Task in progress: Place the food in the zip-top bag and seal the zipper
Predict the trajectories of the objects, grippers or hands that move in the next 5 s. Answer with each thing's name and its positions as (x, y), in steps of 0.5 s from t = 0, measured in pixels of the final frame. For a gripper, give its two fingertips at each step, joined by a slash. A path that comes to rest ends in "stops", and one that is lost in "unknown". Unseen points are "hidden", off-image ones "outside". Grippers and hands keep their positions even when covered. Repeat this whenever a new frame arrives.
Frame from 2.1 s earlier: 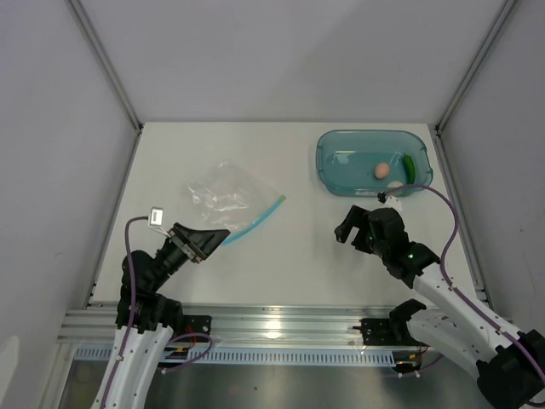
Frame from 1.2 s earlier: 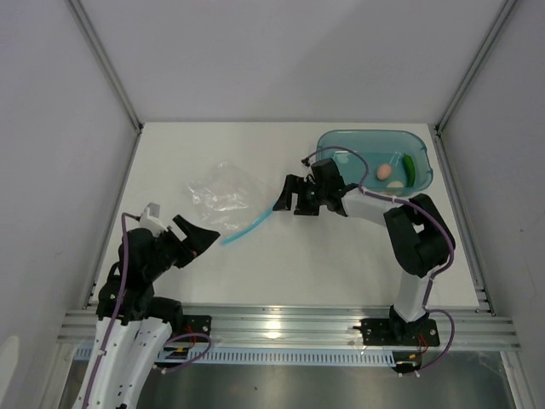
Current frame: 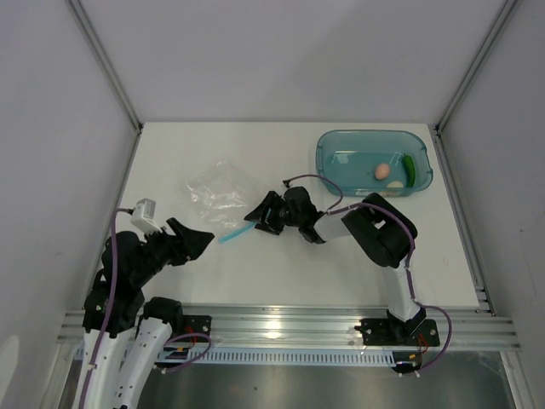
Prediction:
clear zip-top bag with blue zipper: (231, 200) (230, 200) (230, 198) (231, 198) (234, 203) (232, 210) (232, 212) (232, 213) (233, 213) stops
robot's left gripper: (197, 238)/(212, 233) (198, 238)/(213, 233) (200, 238)/(214, 234) (209, 238)/(224, 236) (214, 231)/(234, 229) (224, 231)/(240, 229) (226, 239)/(243, 242) (234, 237)/(251, 241) (238, 238)/(254, 242) (249, 234)/(249, 234) (257, 222)/(257, 222)
robot's right gripper: (245, 218)/(255, 225) (250, 219)/(256, 223) (253, 219)/(253, 219) (252, 216)/(252, 216) (254, 220)/(254, 220) (258, 224)/(258, 224) (260, 226)/(260, 226) (261, 227)/(261, 227) (260, 226)/(260, 226) (265, 226)/(265, 226) (278, 207)/(301, 213)

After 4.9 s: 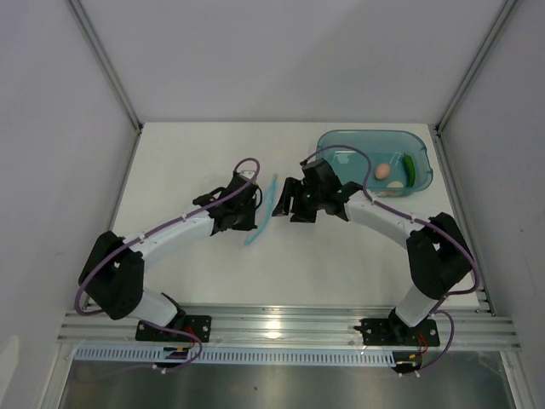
clear zip-top bag with blue zipper: (236, 210) (238, 212) (239, 216) (239, 216) (240, 215) (240, 215) (241, 215) (243, 216) (245, 217) (245, 218) (243, 226)
brown egg: (382, 171) (382, 171) (382, 171) (382, 171) (382, 171) (378, 171) (369, 164) (327, 168) (301, 190) (288, 202) (283, 205)
robot's left gripper: (252, 224)/(252, 224) (261, 228)/(261, 228) (262, 235)/(262, 235) (263, 234)/(263, 234) (264, 234)/(264, 234) (264, 232)/(264, 232) (266, 231)/(266, 231) (271, 230)/(271, 230) (274, 223)/(274, 223) (274, 219)/(274, 219) (275, 213)/(275, 213)
robot's right gripper: (273, 214)/(290, 219) (319, 164)/(346, 177) (351, 153)/(377, 166) (367, 163)/(390, 174) (376, 162)/(397, 173) (373, 168)/(389, 175) (367, 162)/(378, 167) (322, 160)/(334, 164) (294, 185)/(305, 187) (277, 203)/(288, 204) (275, 204)/(287, 206)

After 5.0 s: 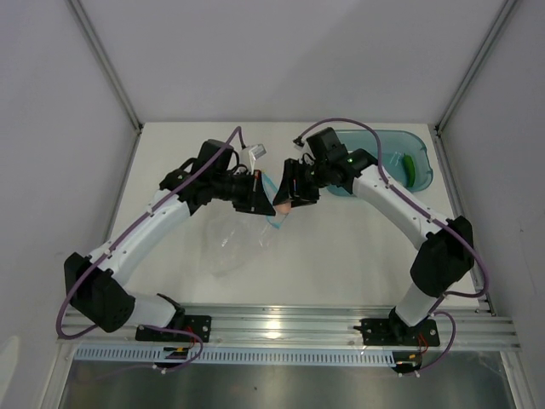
clear zip-top bag with blue zipper: (243, 226) (245, 227) (247, 224) (247, 223) (245, 220) (244, 217) (243, 210) stops
brown egg: (284, 205) (281, 206) (257, 222) (241, 233) (239, 231) (238, 228) (235, 222) stops
robot's left gripper: (275, 213)/(275, 213) (274, 213)/(274, 213) (274, 214)/(274, 214) (273, 213)/(273, 213) (271, 217)/(271, 217) (265, 219)/(265, 219) stops
robot's right gripper: (275, 204)/(287, 206) (272, 204)/(284, 206) (269, 209)/(285, 211) (276, 202)/(292, 205) (320, 166)/(348, 175) (379, 161)/(404, 176) (387, 167)/(410, 180) (389, 175)/(411, 186) (382, 185)/(402, 195) (385, 187)/(396, 193) (384, 183)/(395, 189)

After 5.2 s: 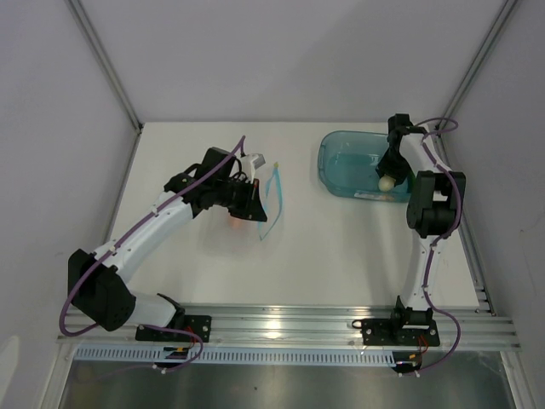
clear zip-top bag with blue zipper: (244, 209) (246, 211) (248, 213) (252, 215) (253, 214) (254, 214) (254, 214) (253, 212) (253, 211) (254, 213) (255, 216)
brown egg: (236, 221) (240, 222) (244, 224) (247, 223) (250, 221) (250, 221) (250, 220) (248, 219) (247, 219) (247, 222) (245, 226)
white egg: (387, 182) (378, 172) (363, 161) (313, 165) (291, 178) (286, 187) (284, 191) (284, 196) (282, 200) (278, 201) (276, 204)
robot's left gripper: (266, 219)/(266, 219) (268, 220)/(268, 220) (271, 220)/(271, 220) (272, 216)/(272, 216) (273, 209)/(273, 209) (274, 209)/(274, 209) (274, 207)/(274, 207) (272, 204)/(272, 204) stops
robot's right gripper: (384, 179)/(396, 185) (382, 169)/(394, 175) (359, 156)/(372, 162) (295, 154)/(307, 156) (281, 170)/(292, 170) (272, 181)/(282, 180) (271, 184)/(281, 183) (271, 187)/(281, 186) (269, 192)/(279, 192) (265, 194)/(275, 194) (262, 195)/(272, 196)

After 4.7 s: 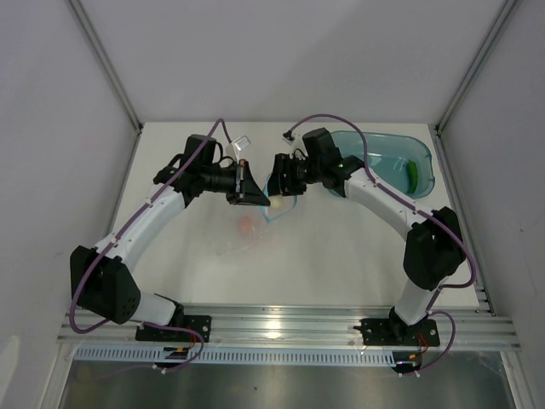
clear zip-top bag with blue zipper: (255, 215) (255, 216) (254, 217) (251, 218) (247, 216) (243, 215) (240, 214) stops
white egg: (276, 201) (276, 207) (264, 218) (253, 228) (251, 228) (249, 228) (246, 228) stops
green chili pepper: (412, 176) (412, 176) (412, 176) (412, 176) hidden hidden (412, 176) (412, 176) (411, 176) (406, 175) (400, 175)
robot's left gripper: (270, 203)/(270, 203) (270, 203)/(270, 203) (269, 204)/(269, 204) (268, 207)/(268, 207) (264, 211)/(264, 211) (261, 213)/(261, 213) (257, 214)/(257, 214) stops
robot's right gripper: (262, 195)/(272, 195) (262, 197)/(276, 197) (264, 195)/(280, 195) (278, 186)/(292, 186) (326, 157)/(342, 160) (367, 152)/(397, 161) (389, 173)/(415, 181) (395, 176)/(420, 181) (394, 171)/(418, 177) (394, 171)/(417, 177) (392, 171)/(406, 175)

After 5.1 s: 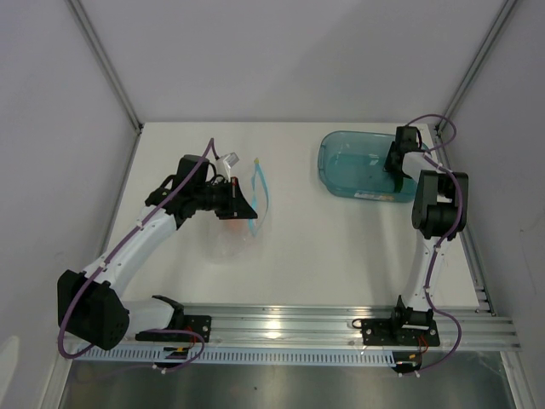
clear zip-top bag with blue zipper: (238, 213) (238, 214) (235, 215) (234, 217) (237, 219) (246, 221) (250, 221) (249, 220) (244, 219) stops
brown egg: (236, 222) (236, 223) (232, 225) (231, 227) (234, 228) (250, 227) (256, 227) (252, 227) (244, 226) stops
white egg: (244, 226) (244, 227) (240, 229) (238, 230) (240, 231) (252, 234) (256, 235) (252, 234) (246, 232) stops
green chili pepper: (399, 175) (392, 174) (385, 169) (352, 158) (325, 157) (296, 160) (290, 197) (291, 218) (283, 221) (278, 221) (276, 221)
robot's left gripper: (256, 215)/(256, 215) (256, 217)/(256, 217) (253, 220)/(253, 220) (252, 224)/(252, 224) (253, 224)/(253, 224) (258, 213)/(258, 213) (259, 214)/(259, 214) (258, 214)/(258, 214) (258, 222)/(258, 222) (260, 226)/(260, 226) (260, 226)/(260, 226)
robot's right gripper: (391, 171)/(404, 175) (389, 173)/(397, 176) (390, 164)/(397, 167) (370, 143)/(377, 147) (319, 154)/(326, 156) (288, 156)/(293, 156) (283, 195)/(288, 194) (284, 219)/(289, 217) (275, 224)/(281, 223) (271, 223)/(278, 224) (270, 225)/(277, 226)

